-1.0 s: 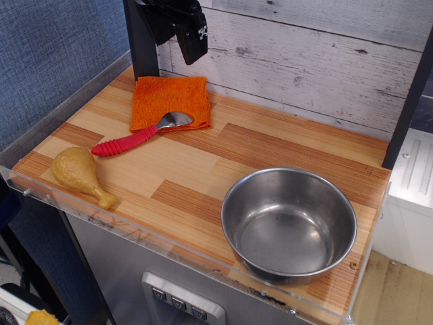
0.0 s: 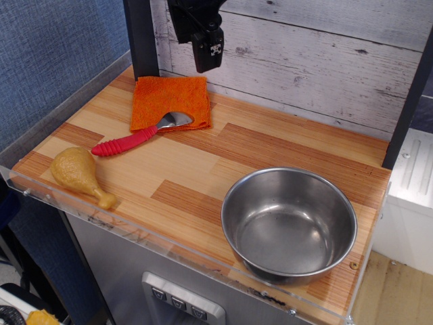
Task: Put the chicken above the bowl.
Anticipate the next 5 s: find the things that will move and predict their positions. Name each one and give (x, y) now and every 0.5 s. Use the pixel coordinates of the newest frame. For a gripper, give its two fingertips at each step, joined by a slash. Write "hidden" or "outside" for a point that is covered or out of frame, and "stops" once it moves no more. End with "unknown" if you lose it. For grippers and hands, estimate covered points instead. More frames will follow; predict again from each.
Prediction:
toy chicken drumstick: (79, 175) (78, 176) (79, 175) (79, 175) (79, 175) (79, 175) (78, 176) (79, 175) (79, 173) (100, 136) (166, 125)
black robot gripper: (183, 43)/(205, 71) (155, 63)/(187, 80) (111, 108)/(156, 108) (79, 142)/(129, 135) (53, 157)/(106, 146) (33, 170)/(88, 157) (41, 178)/(96, 168) (49, 185)/(101, 177) (52, 180)/(101, 177) (77, 135)/(123, 142) (149, 122)/(188, 134)

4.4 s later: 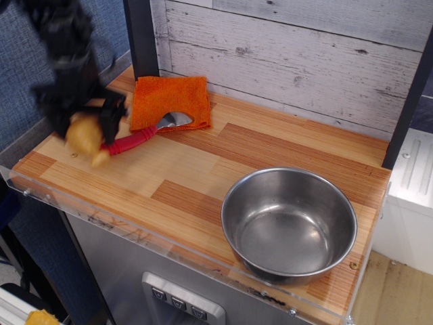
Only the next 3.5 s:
toy chicken drumstick: (87, 138) (153, 127) (219, 117) (268, 126) (272, 137) (268, 143) (262, 142) (260, 141)
black robot gripper: (62, 138)/(110, 144) (135, 124)/(175, 136) (207, 110)/(241, 128) (261, 118)/(289, 140) (265, 130)/(291, 154) (259, 137)/(285, 163) (252, 137)/(279, 162) (248, 110)/(275, 133)

